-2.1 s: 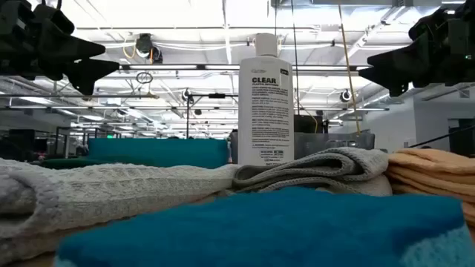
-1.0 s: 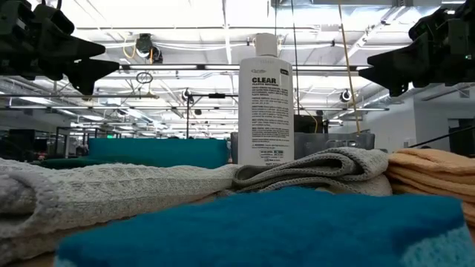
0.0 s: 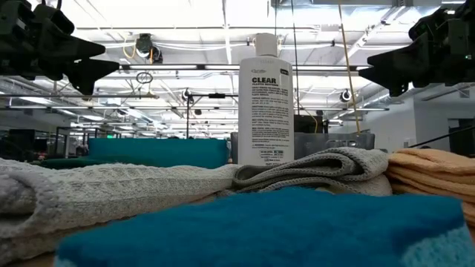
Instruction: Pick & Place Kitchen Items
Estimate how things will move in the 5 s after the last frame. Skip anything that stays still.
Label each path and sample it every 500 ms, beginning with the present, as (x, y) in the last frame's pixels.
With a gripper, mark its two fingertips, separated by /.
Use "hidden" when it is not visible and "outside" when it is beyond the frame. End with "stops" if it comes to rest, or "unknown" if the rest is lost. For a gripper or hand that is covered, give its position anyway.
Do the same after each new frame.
robot's left gripper: (119, 66)/(105, 49) (119, 66)/(105, 49) (119, 66)/(105, 49) (119, 66)/(105, 49) (119, 66)/(105, 49) (121, 56)/(109, 39) (121, 58)/(114, 33) (64, 42)/(60, 5) outside outside outside

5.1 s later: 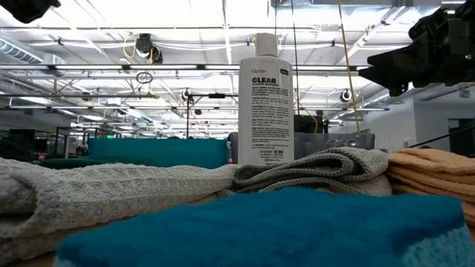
white bottle with red and blue label: hidden hidden (59, 59) (154, 37) (182, 57) (211, 77) (220, 77) (232, 70) (262, 53) (275, 38) (261, 28)
robot's left gripper: outside outside (59, 3)/outside (148, 22)/(147, 15) (197, 58)/(196, 53) (208, 69)/(207, 65) (213, 63)/(212, 58) (226, 56)/(225, 47) (220, 22)/(214, 3) (234, 23)/(229, 5) (263, 32)/(261, 15)
robot's right gripper: (372, 75)/(365, 83) (372, 75)/(365, 83) (372, 75)/(365, 83) (372, 73)/(365, 81) (367, 57)/(363, 68) (325, 48)/(326, 58) (256, 73)/(255, 85) (248, 82)/(247, 87) (270, 69)/(269, 72) (278, 51)/(278, 54) (259, 45)/(259, 50)

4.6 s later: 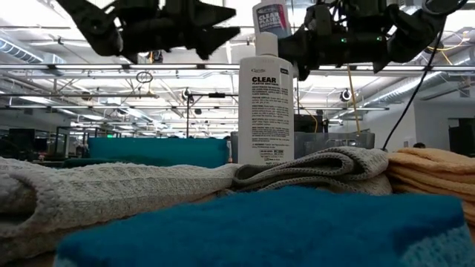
white bottle with red and blue label: (274, 36) (258, 27) (254, 39) (254, 45) (253, 51) (254, 57) (256, 60) (258, 62) (263, 69) (280, 89) (297, 110)
robot's left gripper: (242, 29)/(238, 12) (263, 33)/(262, 19) (259, 38)/(258, 31) (260, 55)/(259, 49) (260, 57)/(259, 52) (259, 60)/(259, 55) (259, 61)/(259, 56) (259, 62)/(259, 57) (254, 61)/(256, 47) (249, 64)/(251, 48) (249, 65)/(251, 49)
robot's right gripper: (274, 49)/(274, 53) (259, 44)/(259, 48) (269, 63)/(268, 73) (288, 11)/(289, 24) (264, 16)/(266, 29) (267, 13)/(266, 28) (257, 20)/(257, 36) (255, 24)/(256, 31) (268, 25)/(268, 28) (299, 44)/(301, 46) (314, 76)/(317, 77)

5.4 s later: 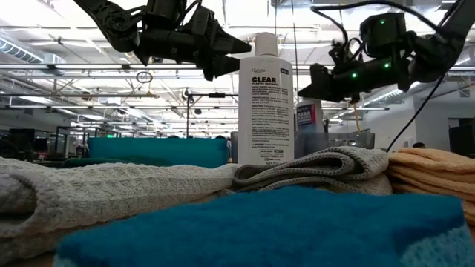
robot's left gripper: (249, 65)/(251, 49) (248, 66)/(251, 51) (248, 66)/(251, 51) (251, 62)/(249, 42) (220, 75)/(207, 54) (190, 115)/(172, 100) (201, 141)/(191, 140) (190, 122)/(183, 106) (204, 116)/(201, 98) (220, 109)/(221, 95) (233, 131)/(238, 122)
robot's right gripper: (310, 89)/(313, 90) (307, 94)/(311, 95) (304, 98)/(313, 98) (306, 78)/(317, 79) (313, 35)/(319, 39) (326, 8)/(326, 15) outside outside stops

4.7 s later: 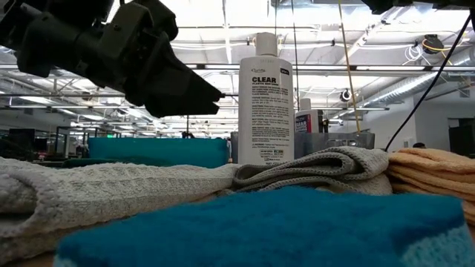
robot's left gripper: (222, 109)/(224, 95) (248, 134)/(256, 126) (265, 142)/(276, 136) (265, 145)/(273, 142) (265, 147)/(271, 145) stops
robot's right gripper: outside outside outside outside outside outside/(309, 4) (289, 31)/(284, 43) (275, 47)/(271, 60) (269, 39)/(267, 54) (275, 44)/(274, 57) (276, 44)/(273, 58)

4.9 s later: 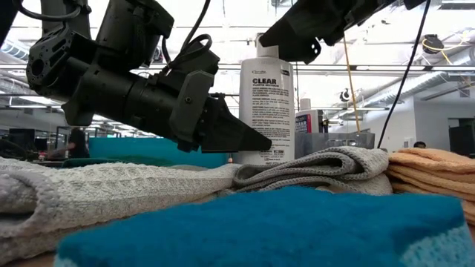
white bottle with black text: (266, 111) (266, 111) (267, 110) (267, 110) (266, 109) (284, 90) (302, 71) (318, 69) (328, 94) (337, 117) (336, 129)
robot's left gripper: (266, 149)/(271, 147) (266, 149)/(271, 147) (266, 149)/(271, 147) (265, 150)/(271, 146) (264, 144)/(278, 131) (257, 113)/(268, 94) (257, 71)/(267, 45) (258, 68)/(268, 42) (258, 67)/(268, 41) (258, 67)/(268, 42) (257, 70)/(268, 47)
robot's right gripper: (276, 44)/(273, 58) (275, 47)/(274, 56) (275, 49)/(274, 54) (275, 49)/(274, 54) (276, 48)/(274, 53) (289, 28)/(287, 34) (301, 10)/(302, 15) (335, 28)/(338, 30) (339, 55)/(344, 55) (334, 78)/(339, 79) (334, 94)/(339, 94)

